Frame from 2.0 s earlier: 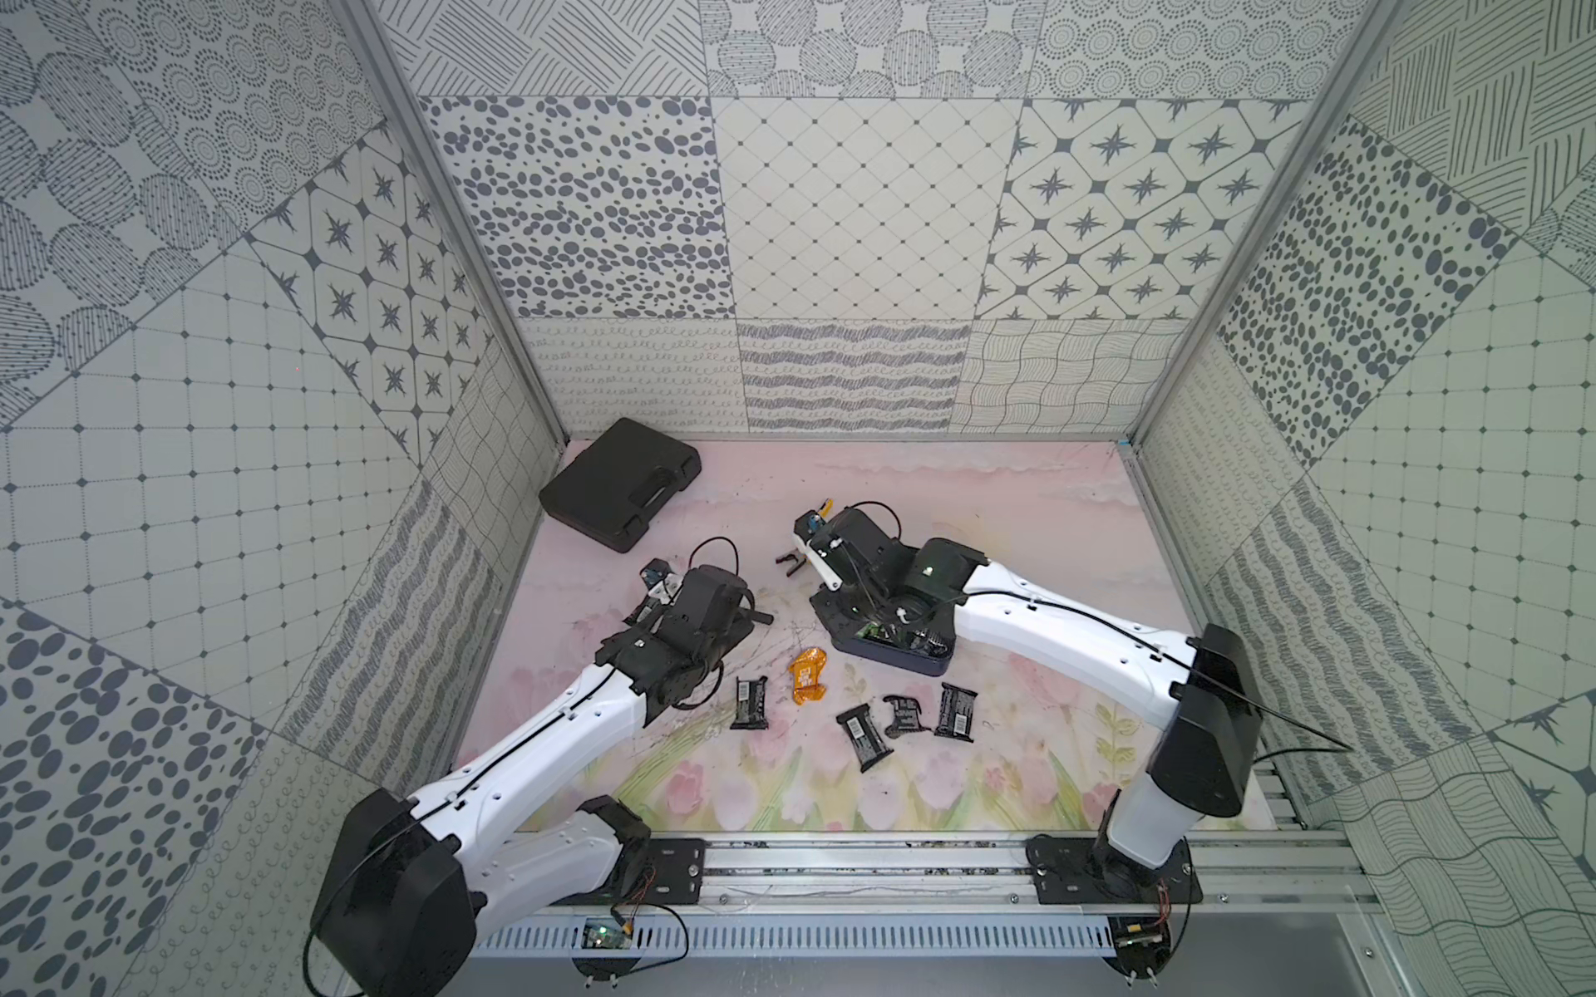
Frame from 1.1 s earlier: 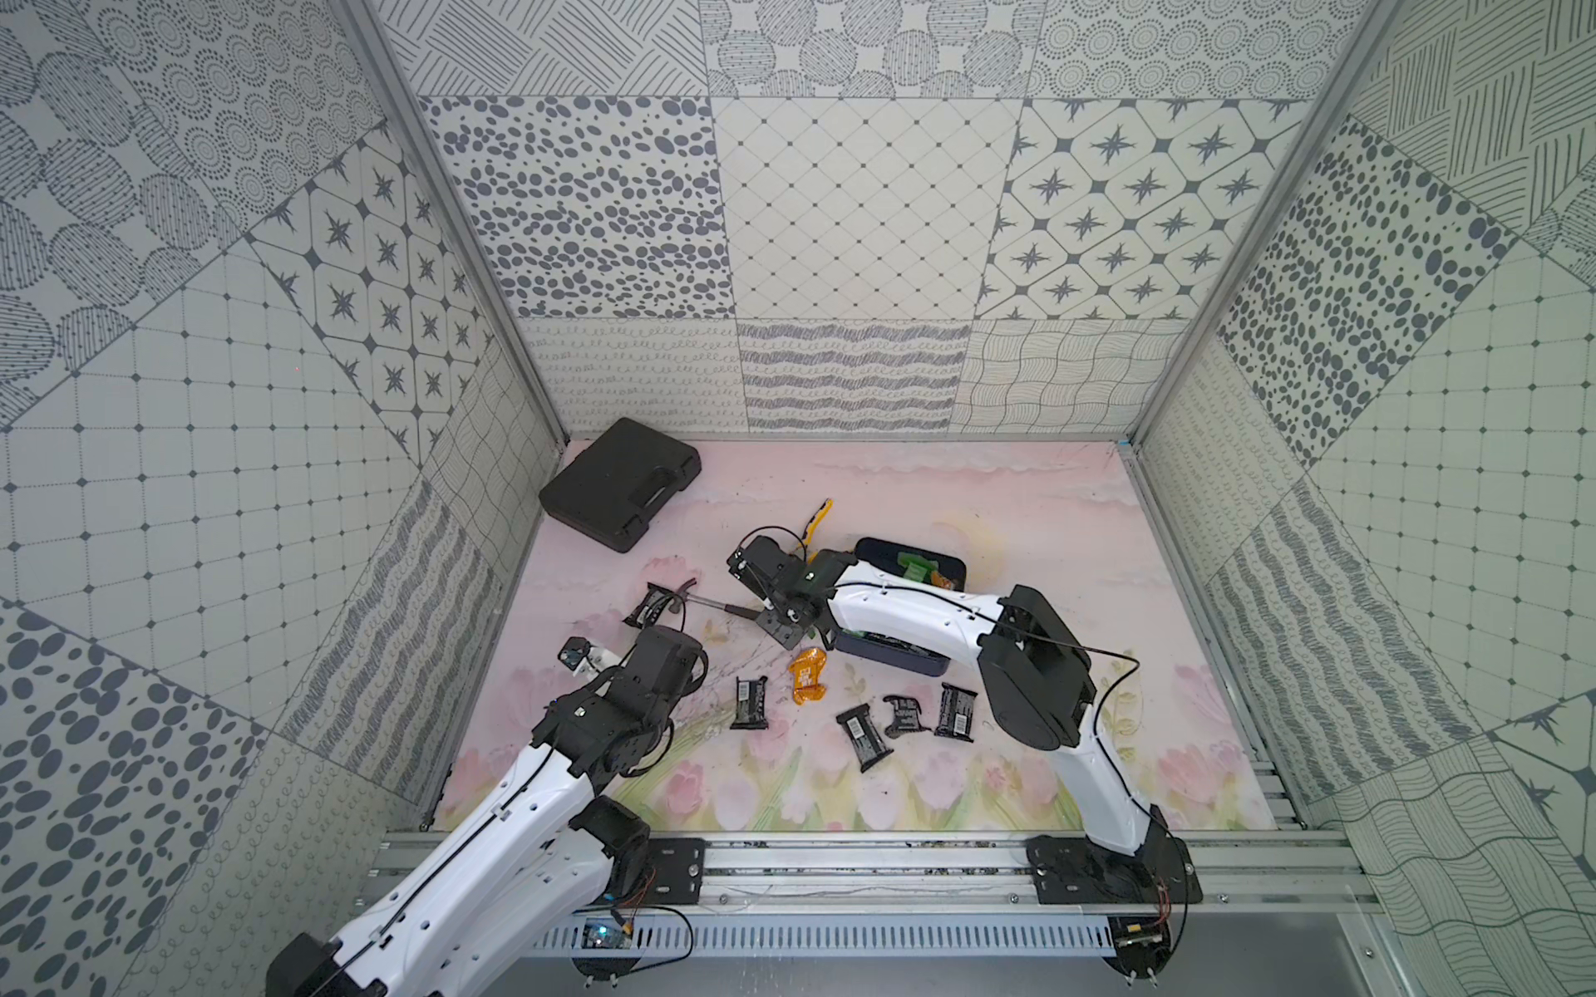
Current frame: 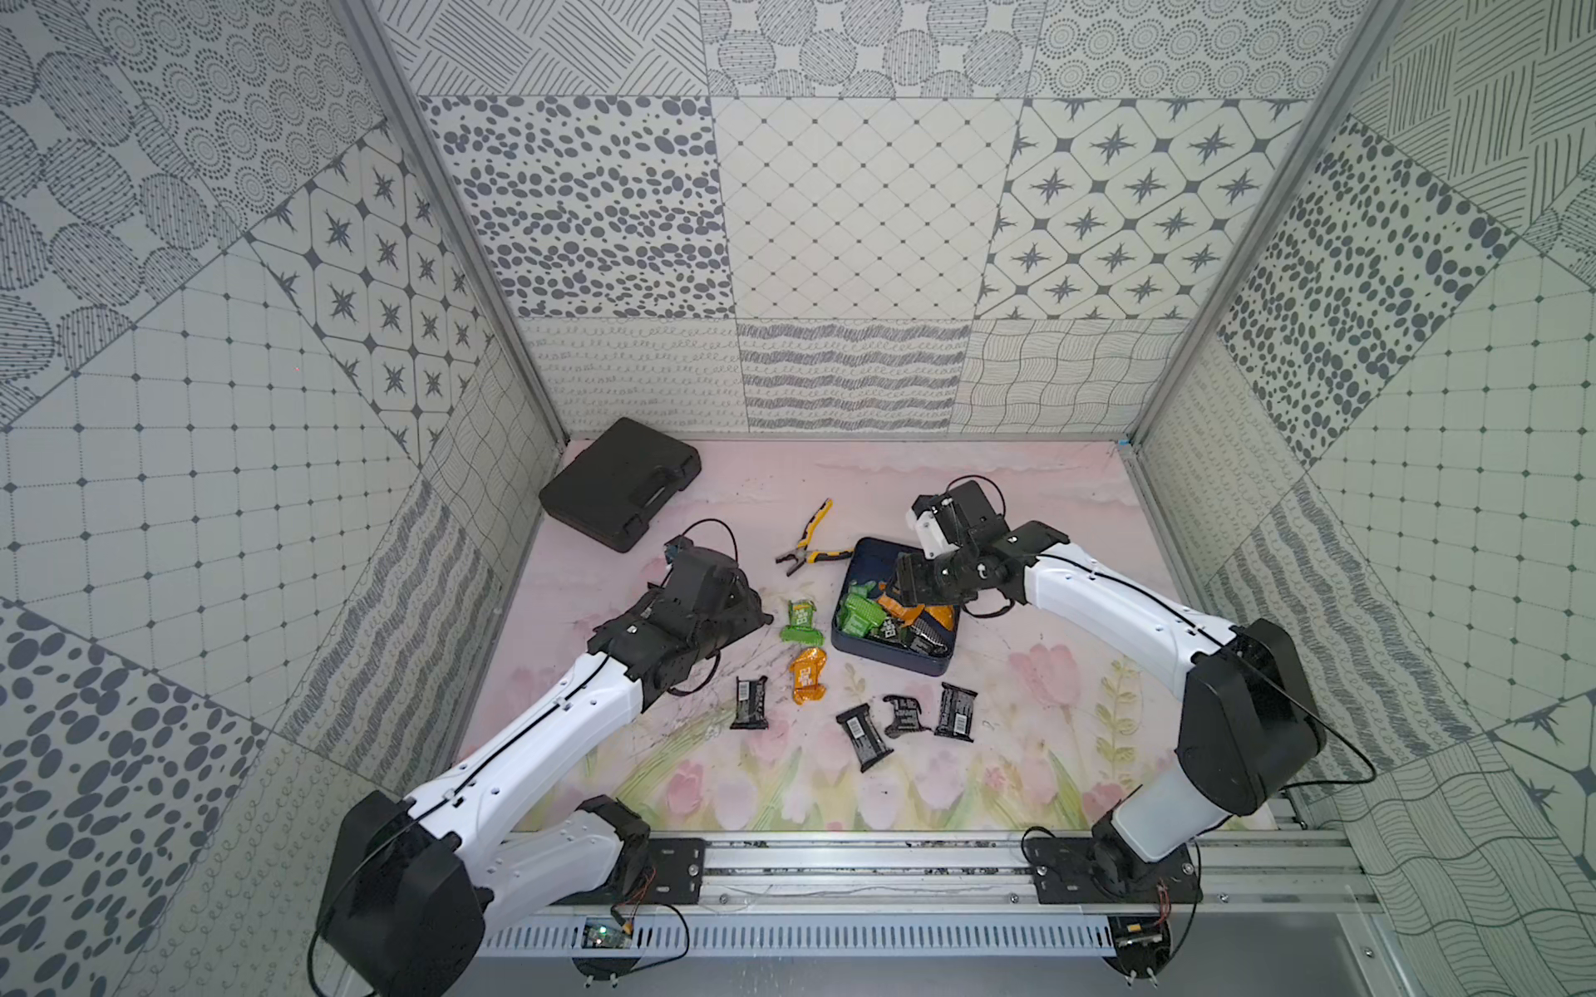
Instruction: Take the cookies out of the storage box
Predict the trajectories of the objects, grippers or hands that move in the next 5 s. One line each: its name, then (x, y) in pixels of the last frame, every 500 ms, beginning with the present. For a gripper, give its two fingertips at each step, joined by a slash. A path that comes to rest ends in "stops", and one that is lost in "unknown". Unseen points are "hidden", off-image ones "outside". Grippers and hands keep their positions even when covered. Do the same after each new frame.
green cookie packet: (863, 613) (863, 613) (863, 610) (864, 607) (869, 600) (832, 665) (808, 725) stops
robot's left gripper: (727, 610)/(757, 594) (796, 614)/(828, 602) (821, 619)/(843, 609) (826, 615)/(847, 605) (793, 594)/(819, 582) (737, 617)/(761, 600) (718, 633)/(741, 613) (724, 625)/(747, 607) (786, 599)/(817, 591) (882, 586)/(919, 591) (884, 609)/(927, 611)
robot's right gripper: (887, 590)/(918, 589) (876, 601)/(895, 604) (867, 607)/(878, 609) (870, 615)/(871, 615) (884, 595)/(886, 596) (849, 632)/(850, 632) (819, 716)/(820, 715) (820, 696)/(837, 689) (897, 581)/(922, 578) (945, 600)/(971, 602) (962, 617)/(989, 621)

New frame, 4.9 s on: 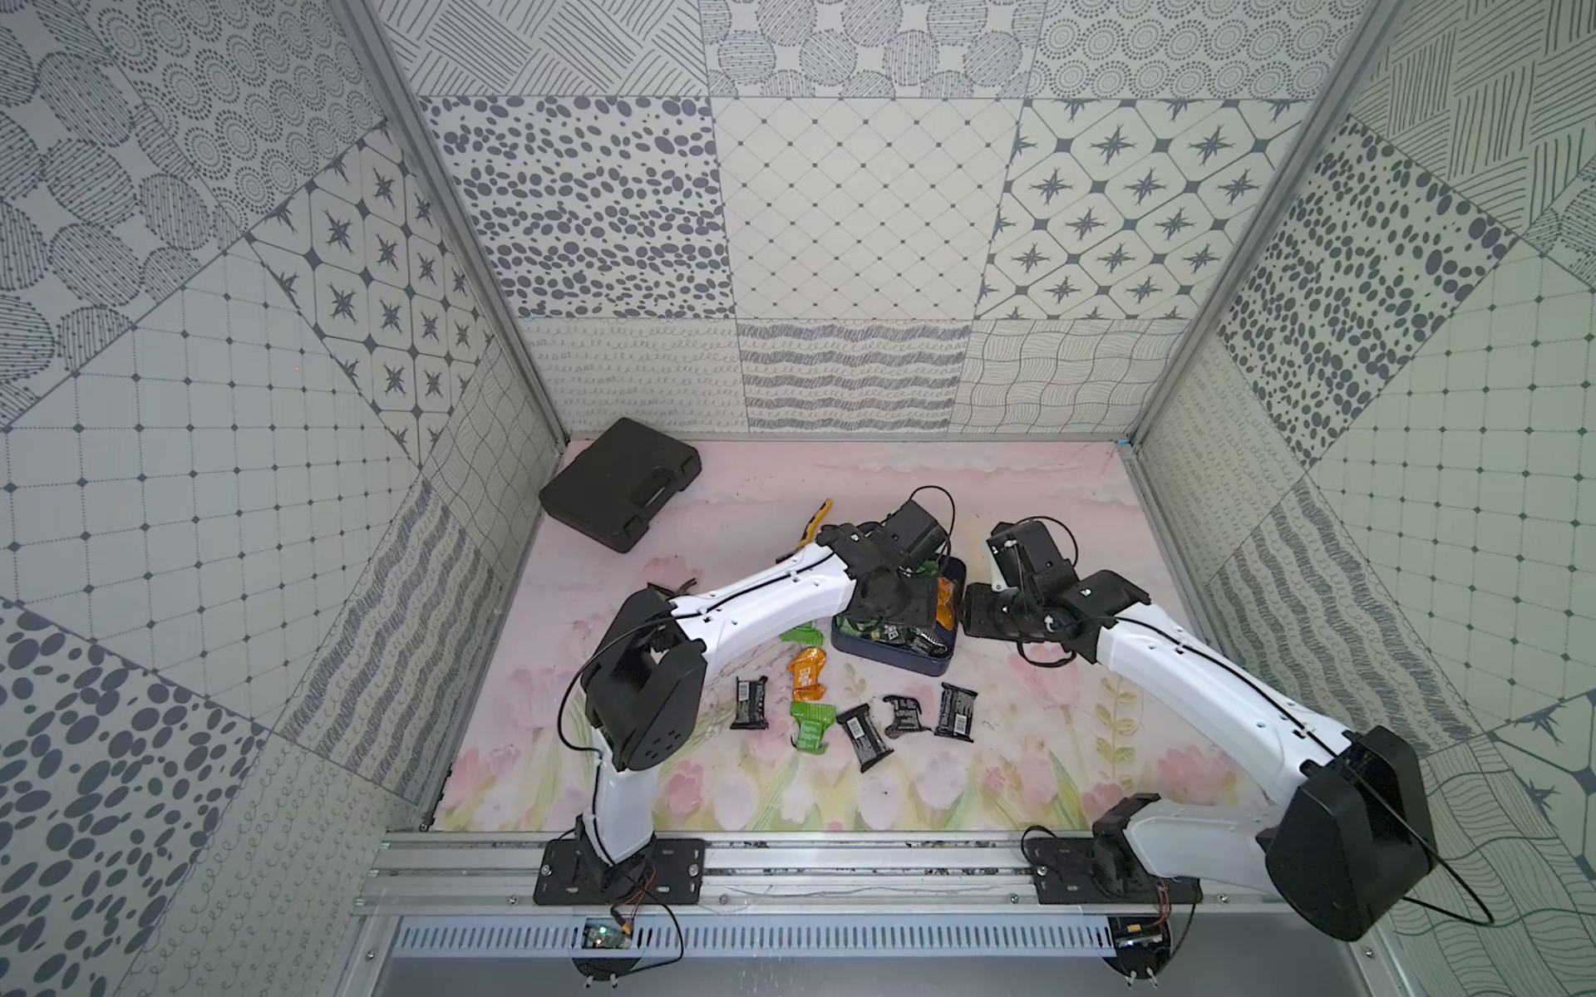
robot's left gripper: (886, 605)/(930, 608) (876, 617)/(917, 619) (876, 620)/(910, 624) (881, 621)/(902, 624) (884, 607)/(903, 609) (857, 594)/(876, 596) (742, 627)/(761, 625) (732, 642)/(749, 639) (731, 633)/(760, 626) (766, 606)/(794, 596) (828, 626)/(847, 619)
robot's right gripper: (959, 612)/(986, 616) (967, 622)/(993, 626) (968, 621)/(994, 626) (969, 621)/(993, 626) (968, 621)/(992, 625) (964, 616)/(987, 620) (955, 613)/(976, 617) (952, 613)/(973, 617) (933, 606)/(962, 611) (876, 609)/(898, 611) (864, 613)/(882, 614)

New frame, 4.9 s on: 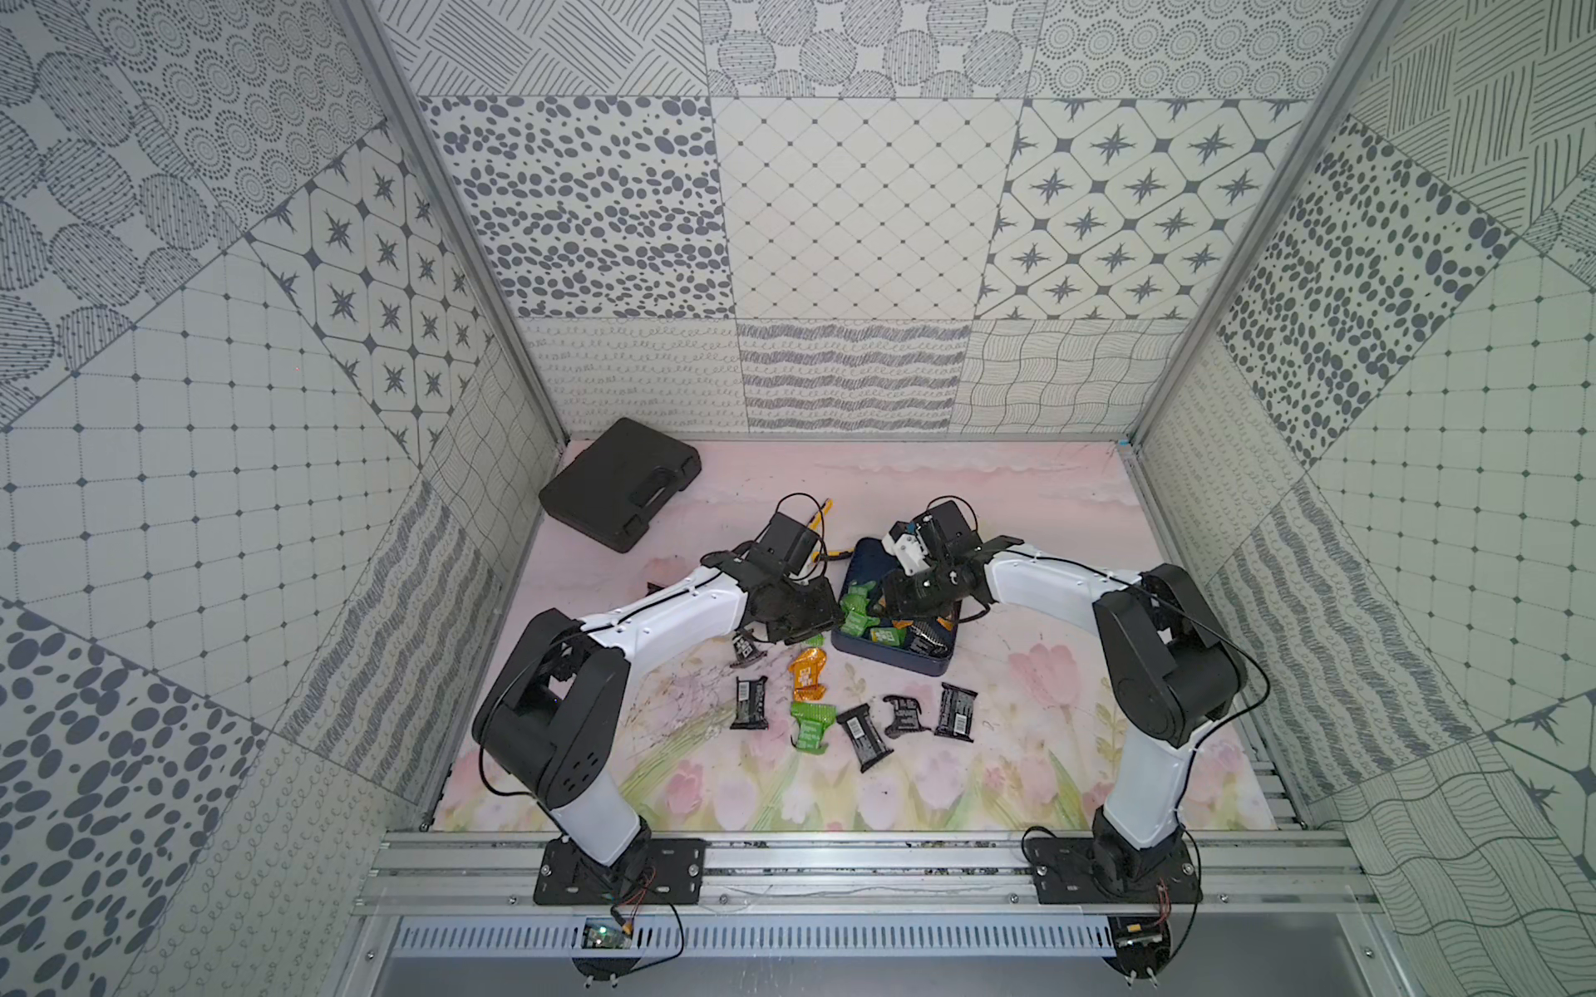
green cookie packet: (858, 608) (863, 605) (870, 602) (869, 602) (858, 608) (786, 730) (763, 760) stops
robot's left gripper: (821, 623)/(842, 615) (840, 627)/(850, 623) (838, 616)/(857, 608) (807, 585)/(833, 574) (739, 594)/(764, 579) (689, 621)/(711, 602) (664, 640)/(686, 618) (682, 635)/(706, 615) (732, 603)/(759, 588) (782, 601)/(809, 588) (786, 599)/(813, 586)
robot's right gripper: (866, 612)/(885, 613) (864, 611)/(871, 611) (876, 602)/(878, 602) (890, 582)/(891, 583) (863, 605)/(864, 605) (785, 718)/(787, 717) (764, 748)/(768, 744) (769, 717)/(789, 696) (854, 612)/(882, 604) (862, 592)/(892, 590) (853, 589)/(881, 587)

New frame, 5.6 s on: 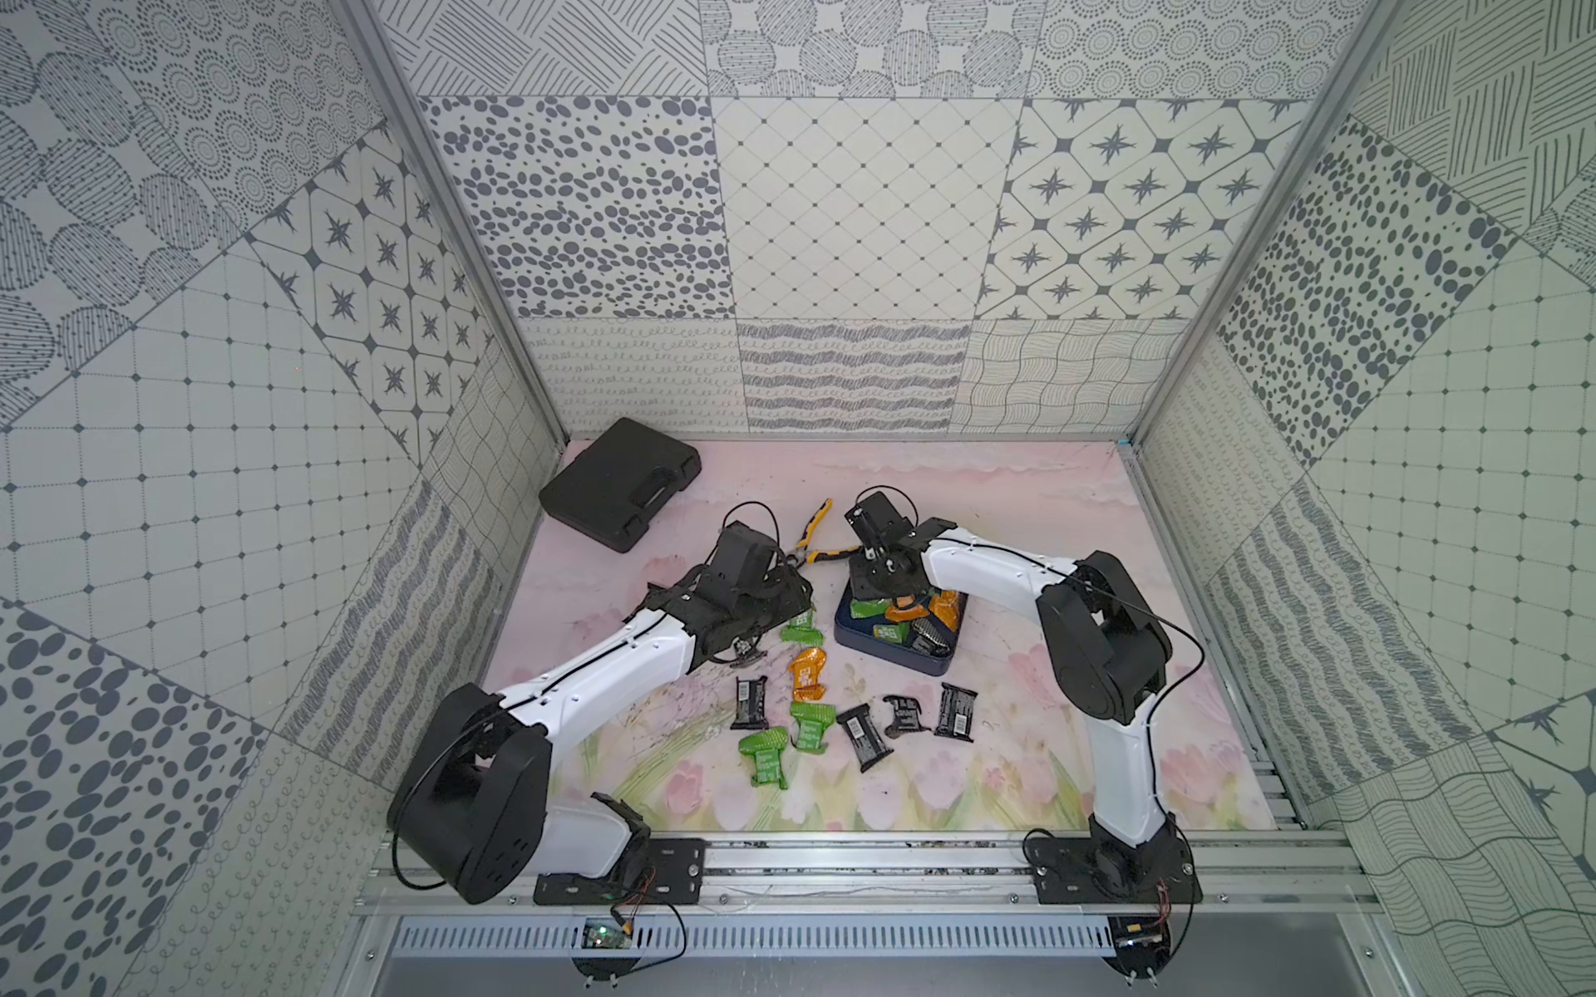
green cookie packet: (868, 603) (870, 602) (869, 602) (871, 602) (874, 596) (856, 602) hidden hidden (857, 681) stops
robot's left gripper: (782, 597)/(809, 583) (782, 595)/(808, 581) (780, 596)/(805, 582) (777, 596)/(802, 581) (763, 600)/(790, 583) (733, 610)/(756, 591) (707, 625)/(728, 604) (705, 627)/(726, 605) (714, 621)/(737, 601) (755, 583)/(784, 568) (862, 575)/(901, 562)
robot's right gripper: (860, 585)/(882, 583) (859, 577)/(885, 577) (855, 586)/(882, 587) (860, 584)/(879, 585) (860, 571)/(879, 575) (851, 564)/(869, 567) (821, 665)/(840, 656) (838, 678)/(856, 668) (827, 674)/(857, 659) (870, 597)/(904, 590) (964, 594)/(1000, 597)

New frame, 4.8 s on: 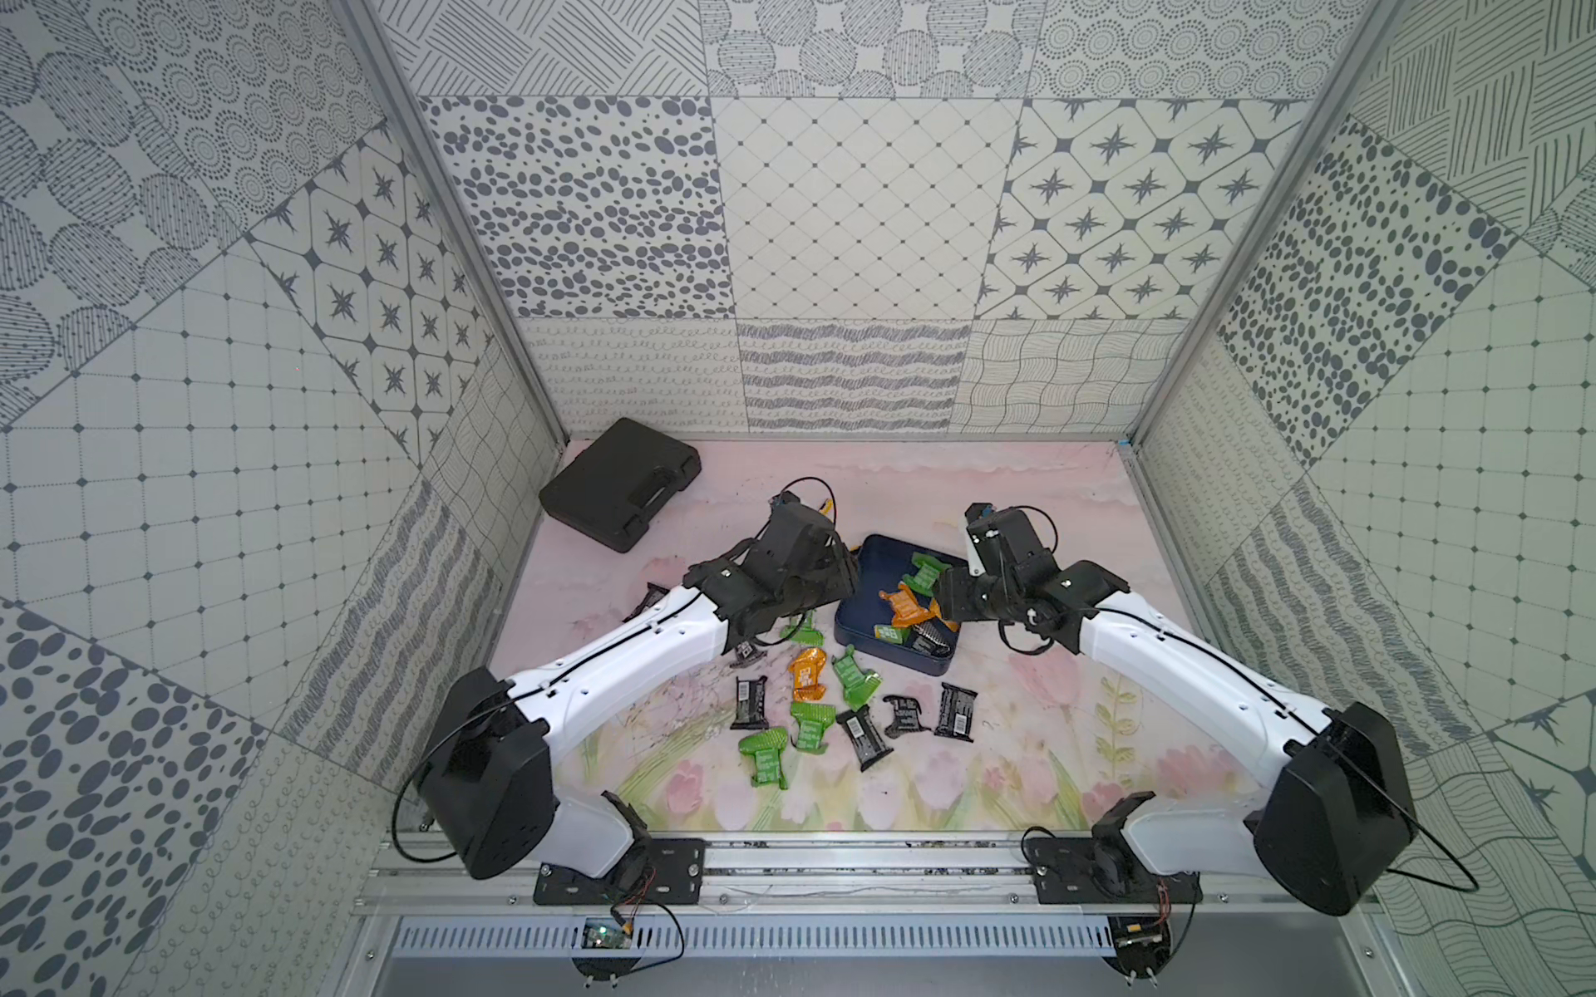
orange cookie packet: (905, 606) (908, 608) (910, 612) (913, 613) (910, 613) (906, 612) (875, 612) (825, 615) (733, 651) (709, 666) (710, 668)
robot's left gripper: (822, 574)/(857, 563) (897, 579)/(938, 565) (902, 597)/(942, 582) (892, 615)/(928, 603) (882, 608)/(917, 596) (887, 606)/(907, 600) (892, 584)/(911, 579) (819, 597)/(838, 590) (700, 649)/(717, 635) (687, 667)/(701, 651) (693, 666)/(715, 637)
robot's right gripper: (934, 592)/(969, 591) (984, 609)/(1020, 614) (992, 618)/(1028, 624) (994, 625)/(1029, 631) (993, 625)/(1028, 632) (992, 627)/(1026, 633) (990, 627)/(1024, 634) (982, 628)/(1015, 635) (957, 621)/(988, 625) (937, 619)/(969, 622) (934, 617)/(966, 620)

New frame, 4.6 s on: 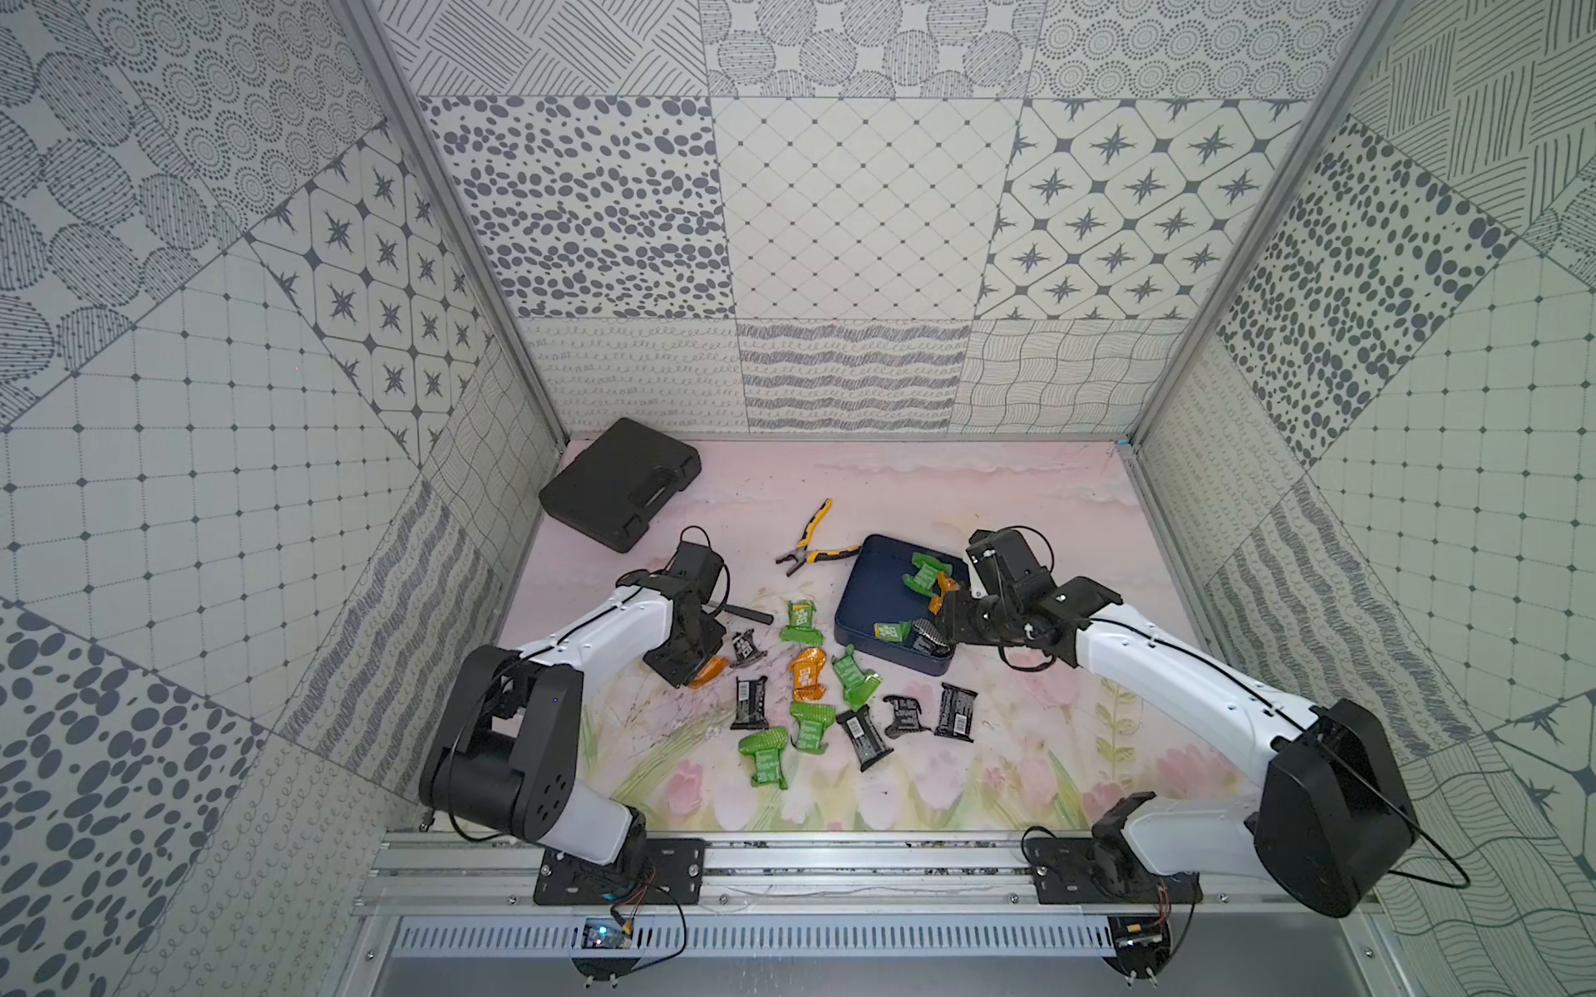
black cookie packet: (930, 638) (930, 638) (930, 638) (930, 638) (924, 634) (916, 629) (910, 624) (907, 608) (923, 605) (972, 636) (998, 670)
robot's left gripper: (689, 666)/(703, 650) (692, 665)/(715, 634) (679, 639)/(708, 602) (681, 635)/(709, 601) (683, 625)/(709, 593) (680, 620)/(706, 589) (679, 617)/(705, 587) (680, 615)/(706, 586) (696, 601)/(723, 575) (758, 581)/(793, 568) (793, 585)/(829, 582)
robot's right gripper: (937, 620)/(968, 622) (933, 614)/(965, 617) (901, 610)/(937, 606) (898, 634)/(937, 622) (903, 638)/(933, 628) (903, 630)/(918, 625) (897, 610)/(902, 608) (894, 592)/(896, 592) (900, 568)/(902, 567) (997, 621)/(999, 621) (997, 650)/(999, 650)

